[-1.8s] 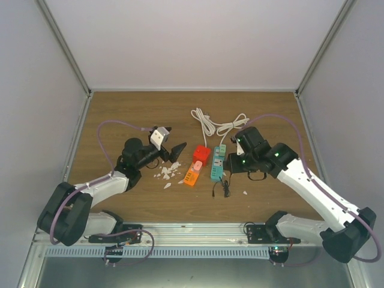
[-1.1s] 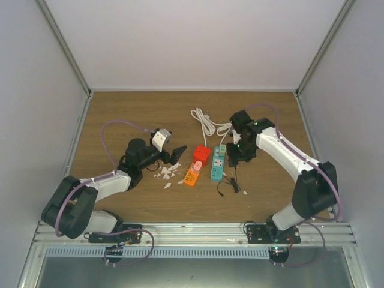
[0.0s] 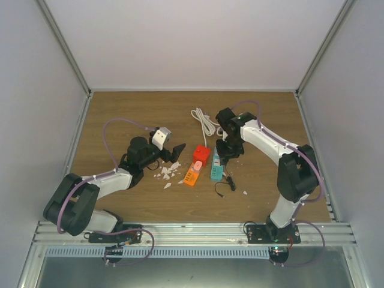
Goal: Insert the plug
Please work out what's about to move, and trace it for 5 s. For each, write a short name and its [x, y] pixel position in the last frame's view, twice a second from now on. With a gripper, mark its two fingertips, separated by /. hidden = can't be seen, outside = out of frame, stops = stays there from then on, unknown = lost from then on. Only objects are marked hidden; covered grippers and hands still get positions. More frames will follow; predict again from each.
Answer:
robot's left gripper: [169, 132]/[185, 145] [169, 133]/[185, 145] [169, 132]/[185, 144] [168, 132]/[185, 143] [169, 132]/[185, 143] [167, 131]/[184, 142] [167, 132]/[184, 142] [167, 132]/[184, 142] [167, 132]/[183, 142] [165, 132]/[182, 141] [151, 131]/[168, 135]
robot's right gripper: [221, 158]/[226, 158] [220, 158]/[226, 158] [218, 160]/[224, 160] [219, 160]/[224, 161] [219, 161]/[224, 162] [217, 161]/[222, 161] [213, 160]/[224, 160] [212, 157]/[225, 156] [222, 157]/[222, 157] [216, 141]/[216, 141] [200, 141]/[200, 141]

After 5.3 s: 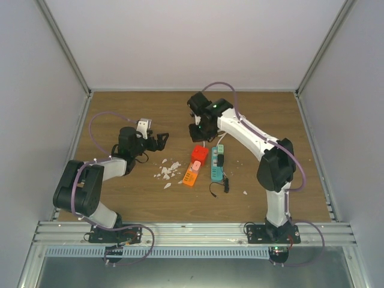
black plug adapter: [220, 160] [220, 160] [220, 160] [220, 160] [220, 160] [223, 160] [227, 160] [232, 160] [248, 156] [258, 155] [261, 155]
teal power strip: [217, 164] [217, 164] [217, 164] [217, 164] [217, 164] [220, 164] [224, 164] [229, 164] [245, 160] [255, 158] [259, 158]
orange power strip with red cube: [195, 166] [195, 166] [195, 166] [195, 166] [195, 166] [200, 165] [209, 163] [217, 162] [234, 157] [246, 153] [249, 153]
white coiled cord with plug: hidden hidden hidden hidden [203, 122] [204, 122] [204, 122] [205, 121] [213, 122] [216, 122] [217, 122]
white bundled cord: [232, 126] [232, 126] [232, 126] [232, 126] [232, 126] [233, 125] [234, 125] [235, 124] [242, 121] [247, 119] [248, 118]
robot's left gripper: [152, 131]/[168, 134] [152, 132]/[168, 135] [152, 132]/[168, 135] [153, 132]/[169, 135] [169, 154]/[185, 164] [175, 177]/[193, 187] [192, 177]/[204, 184] [207, 171]/[220, 179] [223, 166]/[234, 176] [239, 158]/[253, 169] [242, 155]/[259, 166]
robot's right gripper: [197, 140]/[197, 140] [197, 146]/[197, 146] [200, 152]/[200, 152] [199, 139]/[200, 139] [215, 159]/[237, 156] [223, 167]/[244, 164] [226, 169]/[247, 165] [227, 169]/[247, 165] [231, 168]/[252, 164] [236, 166]/[258, 164] [237, 166]/[260, 165]

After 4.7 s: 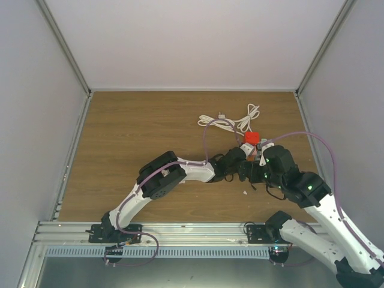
robot's left gripper: [242, 156]/[259, 167] [235, 160]/[252, 172] [237, 177]/[251, 189] [251, 189]/[260, 199] [267, 196]/[274, 209] [242, 176]/[251, 193] [199, 155]/[211, 167] [188, 156]/[199, 167] [186, 155]/[197, 166] stops
robot's right gripper: [236, 166]/[259, 164] [239, 166]/[262, 165] [240, 165]/[263, 164] [242, 167]/[265, 166] [243, 168]/[266, 167] [241, 168]/[263, 168] [251, 170]/[267, 177] [259, 179]/[269, 184] [270, 175]/[278, 180] [277, 168]/[285, 174] [270, 144]/[290, 157]

